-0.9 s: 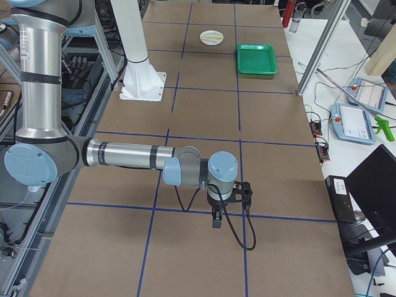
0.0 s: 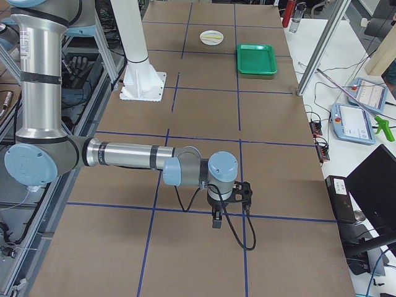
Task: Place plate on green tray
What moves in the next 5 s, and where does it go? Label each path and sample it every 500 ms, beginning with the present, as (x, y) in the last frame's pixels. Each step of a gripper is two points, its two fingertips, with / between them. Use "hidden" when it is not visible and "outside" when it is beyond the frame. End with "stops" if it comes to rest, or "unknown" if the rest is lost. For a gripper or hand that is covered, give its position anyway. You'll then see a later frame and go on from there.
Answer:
white plate with yellow utensil: (212, 38) (212, 38) (212, 38) (212, 38) (212, 38) (212, 38) (213, 38) (218, 39) (234, 45) (250, 50) (260, 55)
right gripper: outside outside (217, 20)/(217, 17) (216, 27)/(216, 25) (215, 29)/(215, 27) (214, 32)/(214, 30) (213, 33)/(213, 31) (217, 32)/(217, 31) (231, 38)/(230, 36) (245, 43)/(244, 42) (254, 48)/(253, 47)

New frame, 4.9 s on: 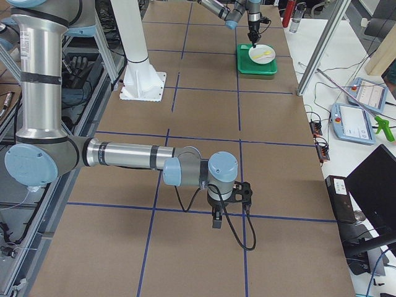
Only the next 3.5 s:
right gripper: (255, 48)/(254, 46) (251, 50)/(250, 49) (249, 37)/(248, 36) (247, 22)/(246, 21) (245, 7)/(244, 6) outside outside outside

